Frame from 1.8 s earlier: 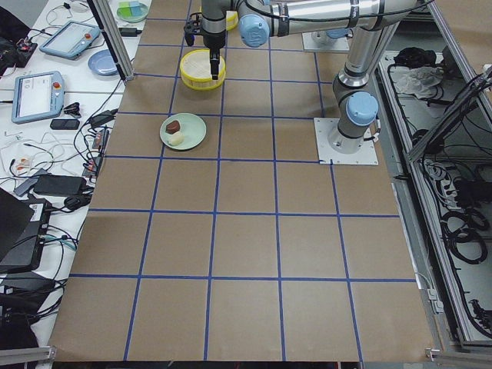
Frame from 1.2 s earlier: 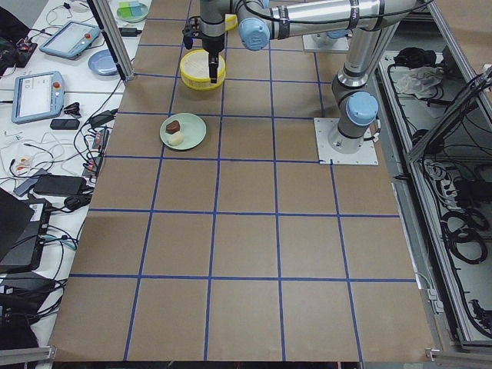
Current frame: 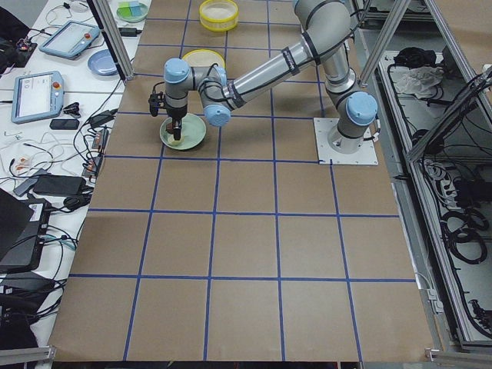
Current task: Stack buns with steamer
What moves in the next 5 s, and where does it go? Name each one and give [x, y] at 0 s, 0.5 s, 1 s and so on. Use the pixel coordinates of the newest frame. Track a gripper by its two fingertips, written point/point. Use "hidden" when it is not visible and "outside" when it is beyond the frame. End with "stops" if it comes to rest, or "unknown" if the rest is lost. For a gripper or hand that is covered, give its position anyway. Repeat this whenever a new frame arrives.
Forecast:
white bun: [176, 139] [176, 139] [175, 139] [175, 135] [175, 131] [179, 102] [185, 68] [195, 64] [198, 68] [201, 71] hidden
yellow steamer tray: [219, 15] [219, 15] [219, 14] [219, 13] [218, 11] [216, 11] [212, 11] [209, 15] [207, 20] [205, 25] [204, 33]
left gripper: [177, 140]/[178, 132] [178, 144]/[176, 135] [180, 148]/[175, 137] [179, 142]/[176, 132] [178, 135]/[176, 127] [183, 106]/[181, 98] [189, 72]/[187, 65] [196, 65]/[195, 59] [198, 67]/[196, 60] [197, 72]/[195, 65] [183, 97]/[183, 91]
right gripper: outside outside [218, 2]/[218, 0] outside outside outside outside outside outside [210, 13]/[209, 10] [208, 23]/[208, 20]

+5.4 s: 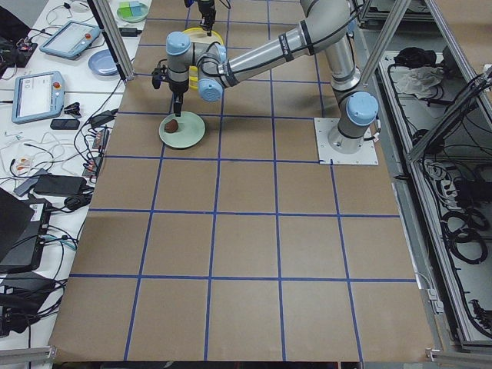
brown bun: [171, 126] [171, 126] [171, 126] [169, 123] [166, 116] [171, 99] [182, 76] [193, 53] [199, 55] [204, 62] [206, 62]
yellow steamer tray: [202, 45] [201, 49] [200, 54] [200, 57] stops
left gripper: [178, 116]/[178, 110] [175, 123]/[176, 116] [172, 130]/[174, 122] [170, 129]/[173, 121] [168, 120]/[170, 113] [174, 103]/[175, 96] [185, 79]/[186, 73] [196, 56]/[196, 49] [200, 53]/[201, 47] [203, 56]/[203, 50] [202, 67]/[203, 60]
right gripper: [209, 35]/[208, 32] [209, 39]/[209, 36] [210, 43]/[209, 40] [210, 46]/[209, 42] [210, 47]/[209, 43] outside outside outside outside outside outside

